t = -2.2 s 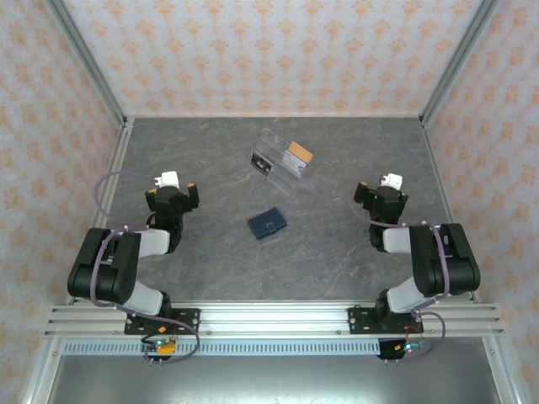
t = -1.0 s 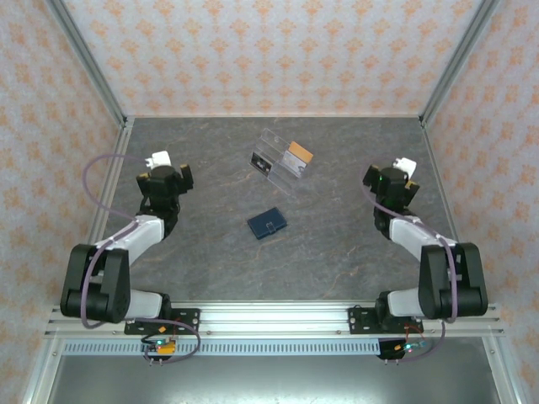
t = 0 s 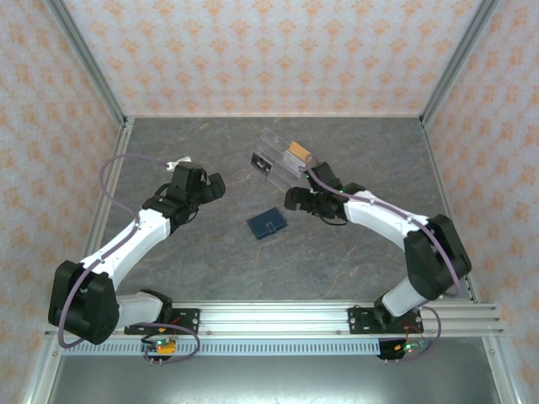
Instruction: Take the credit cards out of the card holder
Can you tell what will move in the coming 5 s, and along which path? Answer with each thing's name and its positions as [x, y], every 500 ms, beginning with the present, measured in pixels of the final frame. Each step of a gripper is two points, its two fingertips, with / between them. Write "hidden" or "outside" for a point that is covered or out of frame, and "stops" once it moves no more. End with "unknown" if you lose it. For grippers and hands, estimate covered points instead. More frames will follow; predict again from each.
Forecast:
dark blue card holder: [267, 223] [266, 224] [259, 220] [264, 222] [273, 227] [280, 231] [281, 231] [282, 230] [254, 224] [219, 216] [214, 219]
robot's left gripper: [187, 192]/[216, 182] [182, 203]/[211, 192] [182, 207]/[211, 197] [196, 208]/[223, 199] [211, 212]/[234, 202] [243, 232]/[263, 221] [260, 238]/[273, 229] [266, 235]/[276, 227] [266, 222]/[268, 222] [212, 211]/[213, 211] [205, 215]/[207, 215]
robot's right gripper: [291, 201]/[317, 207] [260, 215]/[282, 214] [256, 212]/[274, 211] [259, 212]/[277, 211] [279, 222]/[297, 220] [292, 224]/[306, 225] [294, 227]/[303, 227] [294, 225]/[301, 227] [292, 214]/[305, 217] [306, 198]/[323, 202] [313, 196]/[331, 201]

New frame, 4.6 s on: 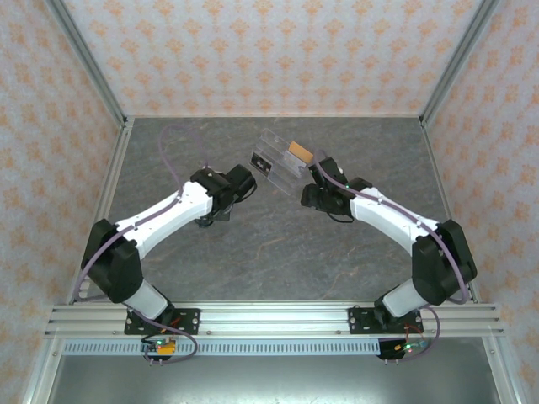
dark blue card holder: [212, 215] [215, 221] [220, 224] [220, 227] [220, 229] [223, 231] [235, 231] [248, 231] [255, 231] stops
robot's left gripper: [203, 210]/[204, 210] [209, 215]/[216, 216] [212, 209]/[235, 207] [209, 211]/[233, 208] [205, 222]/[230, 218] [213, 235]/[236, 227] [209, 224]/[221, 220] [220, 228]/[224, 227] [241, 232]/[247, 230] [238, 231]/[247, 227] [244, 231]/[252, 227]
robot's right gripper: [308, 198]/[326, 202] [313, 196]/[331, 201] [310, 199]/[330, 204] [299, 202]/[323, 209] [296, 203]/[320, 210] [293, 204]/[317, 210] [288, 205]/[310, 210] [286, 206]/[306, 210] [275, 220]/[286, 222] [266, 226]/[273, 226] [268, 226]/[273, 227]

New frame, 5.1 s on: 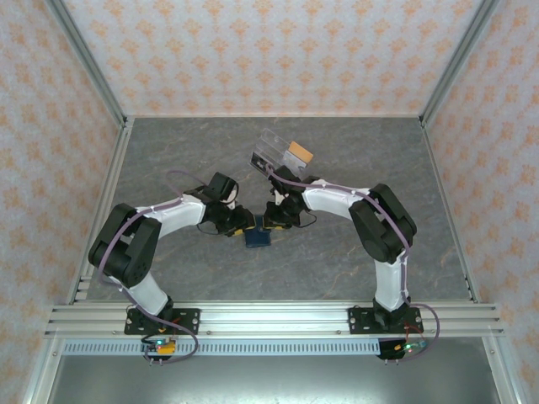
dark blue card holder: [257, 231] [263, 228] [264, 227] [264, 227] [264, 227] [261, 227] [257, 230] [242, 222] [247, 223] [252, 224] [256, 225]
robot's left gripper: [245, 231]/[253, 227] [251, 227]/[253, 226] [253, 225]/[254, 225] [253, 225]/[253, 225] [253, 225]/[253, 225] [250, 226]/[251, 225] [232, 220]/[249, 211] [198, 207]/[225, 196] [202, 216]/[226, 206] [238, 217]/[249, 213] [267, 211]/[267, 211]
robot's right gripper: [268, 226]/[274, 227] [271, 225]/[280, 226] [264, 219]/[276, 221] [262, 226]/[273, 227] [268, 224]/[277, 224] [279, 223]/[287, 223] [274, 223]/[275, 223] [249, 209]/[250, 209] [257, 210]/[257, 210] [284, 215]/[284, 215] [286, 216]/[291, 216]

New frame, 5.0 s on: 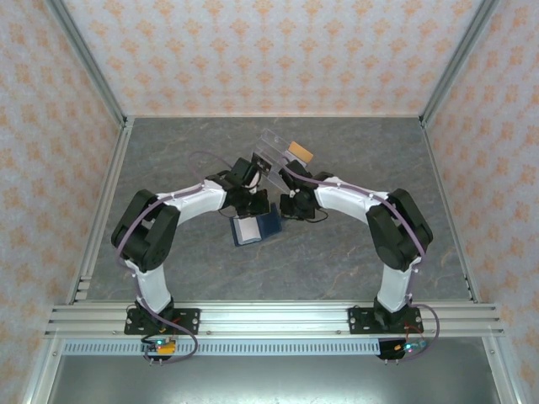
robot's left gripper: [267, 211]/[267, 211] [266, 217]/[266, 217] [267, 216]/[267, 216] [243, 216]/[258, 210] [238, 223]/[251, 216] [239, 224]/[254, 217] [245, 222]/[256, 216] [255, 220]/[264, 214] [262, 215]/[274, 207] [262, 211]/[276, 202] [262, 195]/[271, 188]
robot's right gripper: [286, 215]/[291, 216] [280, 211]/[285, 211] [278, 224]/[280, 224] [280, 226]/[282, 226] [280, 226]/[282, 227] [280, 226]/[282, 227] [280, 226]/[282, 226] [280, 226]/[282, 226] [286, 223]/[291, 224] [279, 216]/[286, 217] [272, 218]/[281, 219]

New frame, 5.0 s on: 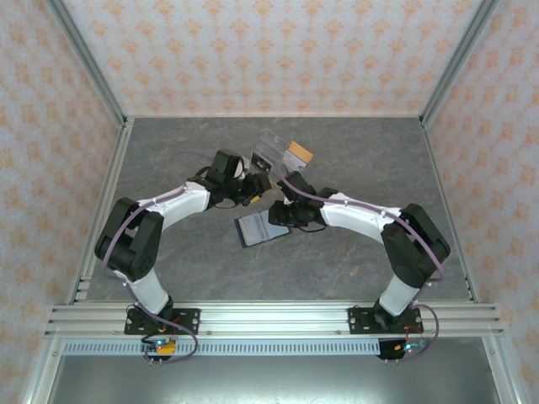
robot's left gripper: [261, 195]/[271, 188] [242, 220]/[253, 212] [241, 223]/[253, 214] [242, 224]/[254, 216] [247, 222]/[254, 217] [256, 219]/[262, 215] [269, 212]/[277, 206] [262, 214]/[268, 210] [261, 219]/[266, 215] stops
robot's right gripper: [272, 218]/[281, 219] [271, 224]/[280, 225] [270, 224]/[281, 225] [271, 224]/[280, 225] [271, 224]/[280, 225] [272, 224]/[281, 225] [284, 217]/[293, 218] [280, 217]/[286, 218] [278, 220]/[286, 221] stops

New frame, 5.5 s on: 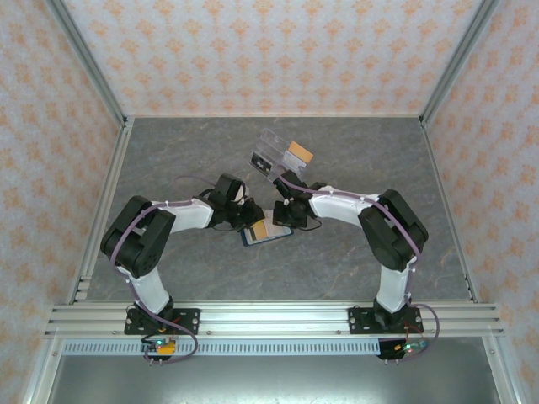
pale pink credit card: [275, 223] [271, 223] [268, 224] [267, 224] [267, 224] [260, 220] [248, 204] [254, 182] [259, 171] [275, 160] [284, 153]
robot's left gripper: [263, 220]/[265, 219] [261, 219]/[261, 219] [258, 220]/[258, 220] [258, 220]/[258, 220] [259, 219]/[261, 218] [251, 217]/[251, 217] [240, 197]/[241, 197] [246, 175]/[246, 175] [246, 170]/[246, 170] [224, 193]/[238, 181] [201, 201]/[226, 187]
robot's right gripper: [278, 222]/[283, 223] [279, 222]/[283, 223] [276, 222]/[281, 222] [271, 220]/[278, 221] [270, 221]/[277, 223] [270, 220]/[278, 221] [264, 191]/[277, 197] [255, 170]/[265, 182] [257, 171]/[260, 176] [273, 169]/[273, 169] [292, 152]/[292, 152]

